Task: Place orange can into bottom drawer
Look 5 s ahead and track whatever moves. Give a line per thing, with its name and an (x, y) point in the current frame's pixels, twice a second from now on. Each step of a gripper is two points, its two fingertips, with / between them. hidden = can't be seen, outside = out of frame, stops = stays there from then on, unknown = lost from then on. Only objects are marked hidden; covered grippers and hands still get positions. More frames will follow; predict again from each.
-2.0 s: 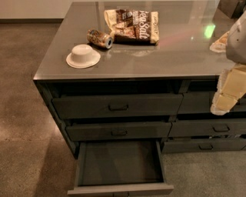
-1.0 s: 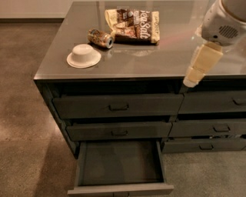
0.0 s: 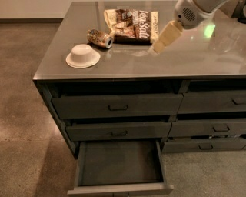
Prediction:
robot gripper: (152, 52)/(175, 18) (140, 45)/(166, 14) (133, 42)/(159, 14) (123, 38)/(148, 13) (111, 34)/(135, 12) (101, 33)/(124, 13) (95, 35)/(118, 15) (93, 38)/(114, 19) (95, 37)/(110, 23) (91, 40)/(107, 27) (90, 41)/(106, 28)

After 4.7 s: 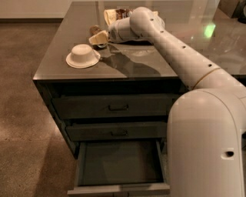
white paper bowl: (83, 56) (84, 55) (85, 54) (85, 52) stops
robot gripper: (90, 41)/(106, 28) (90, 41)/(106, 28) (90, 40)/(105, 29) (91, 40)/(105, 30) (91, 39)/(105, 30) (91, 38)/(106, 29) (90, 37)/(106, 27) (88, 35)/(107, 26) (87, 36)/(106, 26) (87, 38)/(103, 26) (86, 38)/(99, 28)

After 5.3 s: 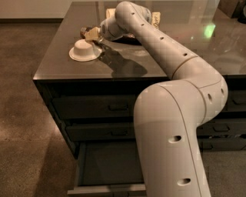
orange can: (92, 34) (92, 33) (93, 32) (98, 25) (101, 20) (109, 25) (116, 32) (122, 40) (127, 51) (130, 60) (131, 66)
robot gripper: (86, 38)/(96, 30) (87, 38)/(96, 29) (89, 37)/(96, 29) (95, 32)/(103, 23) (99, 29)/(108, 20) (108, 34)/(117, 24) (116, 42)/(125, 32) (122, 51)/(132, 39) (129, 62)/(138, 48) (133, 71)/(142, 56) (134, 78)/(143, 61)

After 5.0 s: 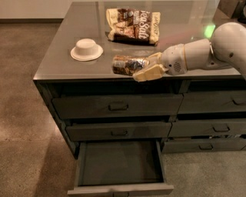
orange can: (131, 66) (129, 69) (128, 87) (125, 111) (119, 132) (111, 146) (105, 155) (102, 160) (98, 165) stops
robot gripper: (134, 78)/(143, 61) (133, 81)/(141, 63) (133, 99)/(139, 81) (132, 122)/(136, 105) (124, 141)/(128, 126) (115, 155)/(119, 141) (108, 163)/(112, 150) (104, 168)/(108, 156) (100, 172)/(104, 161) stops

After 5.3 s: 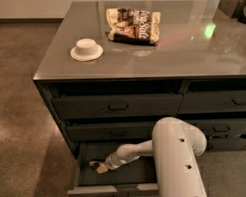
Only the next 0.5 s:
robot gripper: (98, 172)/(101, 161) (94, 175)/(103, 156)

